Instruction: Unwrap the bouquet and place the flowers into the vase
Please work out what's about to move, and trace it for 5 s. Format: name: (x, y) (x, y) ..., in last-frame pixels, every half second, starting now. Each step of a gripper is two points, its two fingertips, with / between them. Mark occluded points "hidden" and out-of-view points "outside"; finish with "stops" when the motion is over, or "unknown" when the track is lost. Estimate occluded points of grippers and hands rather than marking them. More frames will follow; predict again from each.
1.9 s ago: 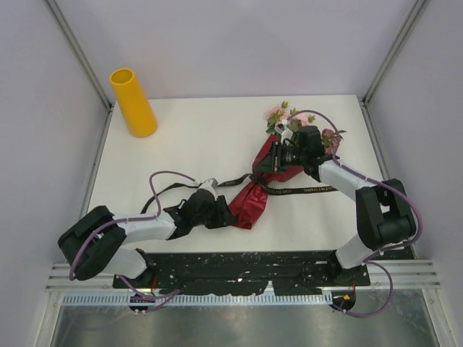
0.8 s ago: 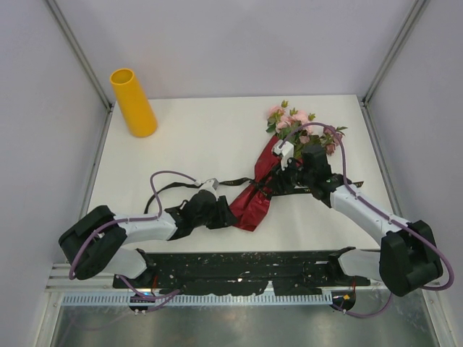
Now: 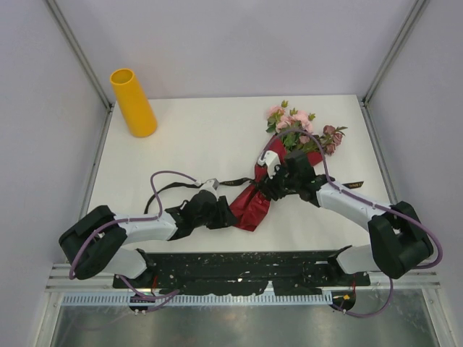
black ribbon: (252, 183) (253, 179) (269, 169) (290, 148) (325, 125) (321, 133) (293, 165) (294, 191) (295, 195) (274, 182) (209, 153)
robot's left gripper: (227, 222)/(236, 221) (228, 222)/(237, 221) (229, 222)/(238, 220) (230, 221)/(239, 219) (232, 220)/(241, 218) (214, 210)/(233, 211) (225, 186)/(243, 204) (257, 180)/(267, 206) (275, 178)/(284, 201) (272, 173)/(272, 173) (139, 87)/(139, 87)
robot's right gripper: (264, 192)/(269, 185) (273, 172)/(274, 172) (290, 147)/(290, 147) (327, 94)/(327, 94) (382, 55)/(382, 55) (329, 47)/(329, 47) (283, 134)/(283, 134) (276, 159)/(276, 159) (276, 163)/(276, 163) (278, 165)/(288, 159) (288, 162)/(307, 156)

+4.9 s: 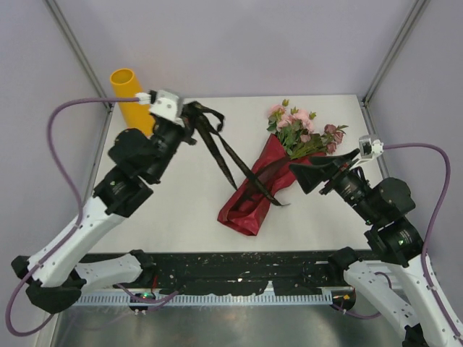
black ribbon: (224, 148) (173, 163) (122, 169) (103, 157) (118, 176) (121, 183) (125, 186) (122, 181) stops
robot's left gripper: (197, 102)/(198, 102) (106, 105)/(106, 105) (69, 99)/(70, 99) (72, 101)/(73, 100) (100, 146)/(100, 146) (101, 168)/(109, 164) (98, 166)/(122, 152) (177, 161)/(198, 163) (234, 180)/(249, 191) (245, 180)/(253, 187) (234, 176)/(234, 176)
robot's right gripper: (290, 163)/(308, 156) (285, 164)/(304, 159) (282, 166)/(301, 161) (279, 167)/(297, 162) (275, 173)/(292, 168) (277, 173)/(294, 168) (281, 171)/(301, 173) (284, 186)/(303, 191) (284, 187)/(300, 193) (283, 186)/(299, 193) (280, 186)/(296, 192)

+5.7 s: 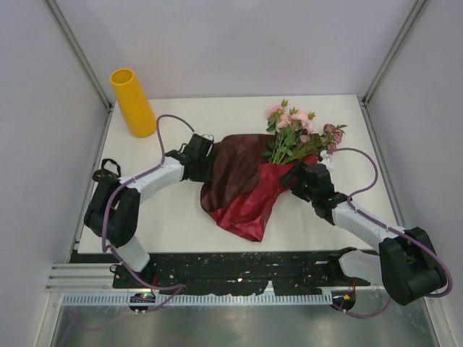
red and maroon wrapping paper: (252, 181) (252, 174) (252, 167) (252, 162) (251, 160) (252, 161) (252, 161) (253, 161) (262, 163) (271, 168) (271, 168)
pink rose stem with two large blooms: (284, 137) (282, 132) (280, 126) (278, 123) stops
pale pink rose stem: (276, 136) (274, 131) (272, 125) stops
pale pink rose stem: (293, 140) (291, 135) (288, 129) (286, 126) stops
dark mauve rose stem: (313, 147) (309, 140) (306, 132) stops
robot's left gripper: (207, 179)/(208, 179) (199, 181)/(200, 181) (201, 169)/(201, 169) (200, 159)/(204, 159) (201, 148)/(214, 148) (207, 184)/(219, 183) (205, 184)/(217, 183) stops
robot's right gripper: (281, 179)/(295, 187) (297, 185)/(300, 187) (299, 178)/(299, 178) (298, 157)/(300, 159) (302, 141)/(311, 146) (260, 153)/(274, 157) (252, 153)/(262, 156) (290, 151)/(290, 151) (340, 179)/(340, 179) (365, 203)/(368, 207) (333, 162)/(344, 169)

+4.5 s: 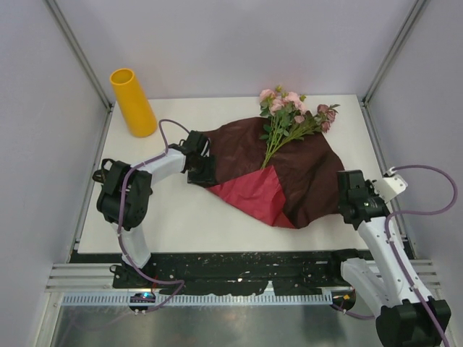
red and maroon wrapping paper: (272, 168) (271, 168) (276, 173) (276, 173) (276, 173) (276, 174) (273, 178) (271, 183) stops
robot's left gripper: (202, 184)/(214, 183) (202, 184)/(214, 183) (201, 184)/(214, 183) (198, 183)/(211, 182) (196, 163)/(210, 162) (189, 166)/(204, 168) (192, 176)/(206, 178) (193, 182)/(207, 183) (191, 171)/(206, 174) (187, 172)/(208, 181) (184, 170)/(206, 179)
robot's right gripper: (367, 201)/(371, 206) (329, 162)/(340, 168) (323, 201)/(331, 209) (324, 187)/(334, 195) (280, 177)/(290, 178) (263, 191)/(271, 189) (251, 225)/(258, 221) (253, 240)/(261, 236) (259, 227)/(269, 225) (273, 166)/(285, 168) (272, 148)/(279, 150)

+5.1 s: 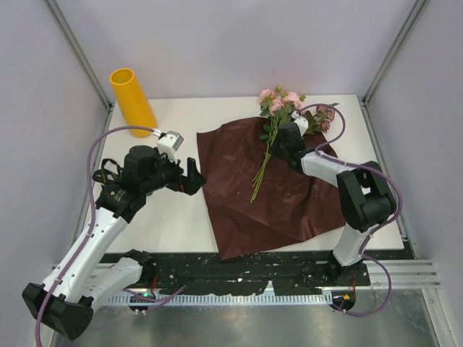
pink rose stem with two large blooms: (277, 123) (277, 123) (277, 123) (277, 123) (267, 121) (256, 119) (227, 125) (214, 132) (203, 118) (146, 60) (115, 30)
robot's left gripper: (184, 170)/(205, 179) (184, 170)/(205, 179) (184, 170)/(205, 179) (184, 171)/(205, 179) (184, 171)/(205, 179) (189, 161)/(208, 170) (209, 154)/(218, 161) (219, 156)/(224, 160) (219, 154)/(219, 154) (154, 82)/(155, 82) (98, 23)/(99, 22)
robot's right gripper: (272, 148)/(278, 150) (268, 144)/(273, 146) (268, 148)/(273, 150) (269, 149)/(270, 150) (272, 142)/(272, 142) (262, 142)/(263, 142) (229, 164)/(229, 164) (220, 173)/(220, 172) (216, 179)/(226, 166) (240, 193)/(254, 176) (244, 196)/(259, 178)

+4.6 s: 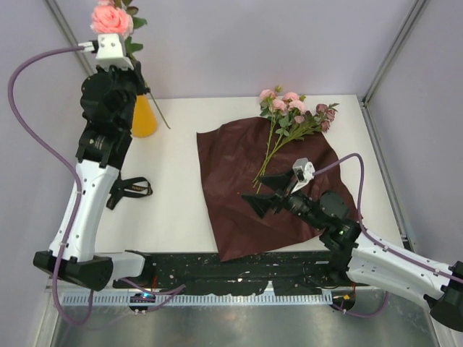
pink rose stem with two large blooms: (124, 38) (111, 27) (97, 17) (100, 20) (120, 45) (133, 64) stops
robot's left gripper: (136, 61)/(136, 61) (90, 21)/(91, 20) (88, 12)/(89, 12) (101, 23)/(102, 23) (106, 50)/(125, 49) (109, 69)/(141, 69) (131, 113)/(159, 116) (166, 175)/(185, 179) (166, 179)/(186, 184) stops
robot's right gripper: (243, 194)/(257, 177) (242, 196)/(258, 179) (237, 197)/(252, 179) (236, 195)/(252, 177) (238, 192)/(256, 175) (247, 180)/(268, 172) (267, 162)/(291, 164) (275, 159)/(284, 162) (272, 152)/(278, 155) (268, 153)/(272, 156) (268, 154)/(271, 157)

